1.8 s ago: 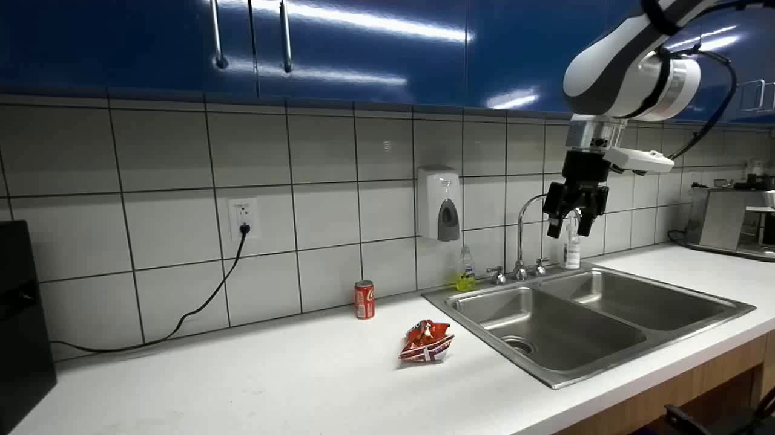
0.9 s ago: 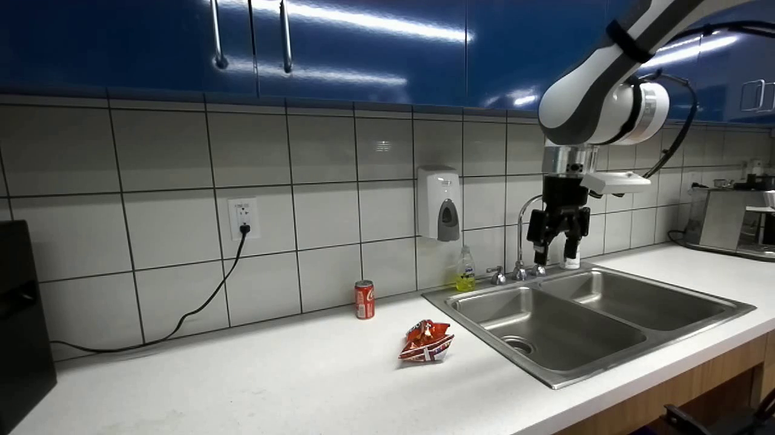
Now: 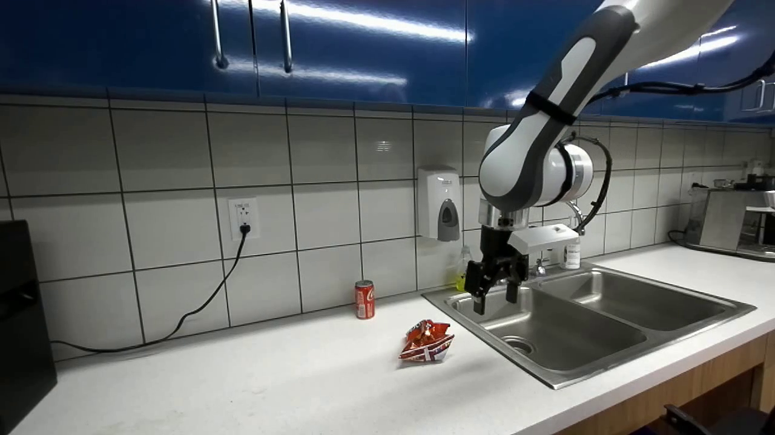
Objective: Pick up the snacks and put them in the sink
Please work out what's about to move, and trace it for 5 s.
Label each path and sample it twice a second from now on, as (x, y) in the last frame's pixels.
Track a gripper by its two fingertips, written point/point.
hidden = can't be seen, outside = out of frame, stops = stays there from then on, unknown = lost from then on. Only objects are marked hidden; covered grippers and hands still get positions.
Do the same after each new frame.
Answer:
red snack bag: (426, 342) (426, 342) (426, 342) (426, 342) (426, 342) (426, 342) (426, 342) (426, 342) (435, 343) (441, 342) (442, 336)
gripper: (509, 301)/(482, 312) (478, 308)/(448, 319) (452, 315)/(420, 326) (434, 320)/(402, 330) (442, 319)/(410, 328) (447, 321)/(415, 331) (448, 323)/(416, 333) (448, 324)/(417, 334) (441, 332)/(427, 336) (437, 336)/(437, 336) (439, 330)/(438, 330)

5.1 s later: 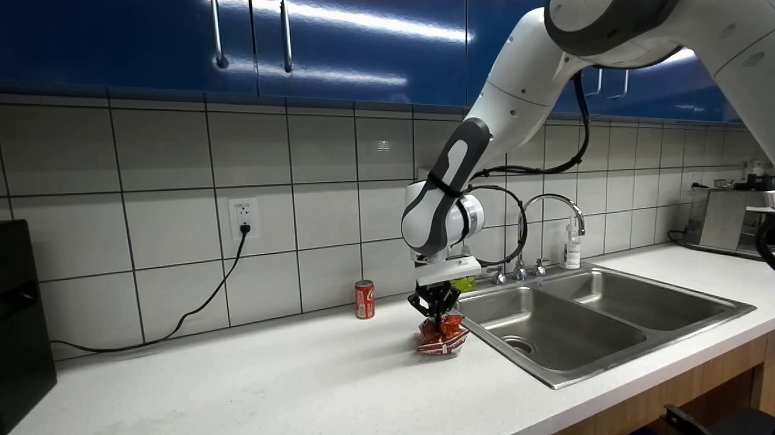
red snack bag: (442, 335) (439, 313) (461, 303) (505, 291) (540, 290) (552, 311) (560, 330) (563, 343) (570, 349) stops
gripper: (438, 328)/(437, 328) (434, 306)/(434, 306) (457, 298)/(456, 298) (500, 284)/(500, 284) (536, 283)/(536, 283) (552, 305)/(552, 305) (556, 323)/(556, 323) (559, 339)/(558, 339) (567, 342)/(553, 341) (574, 333)/(542, 331) (565, 318)/(534, 318)

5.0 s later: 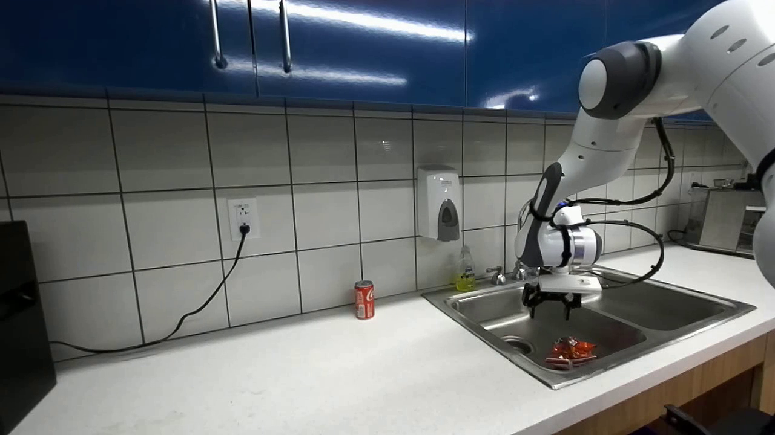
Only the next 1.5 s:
gripper: (565, 318)/(534, 318) (554, 309)/(527, 313) (562, 310)/(538, 317) (581, 306)/(557, 315)

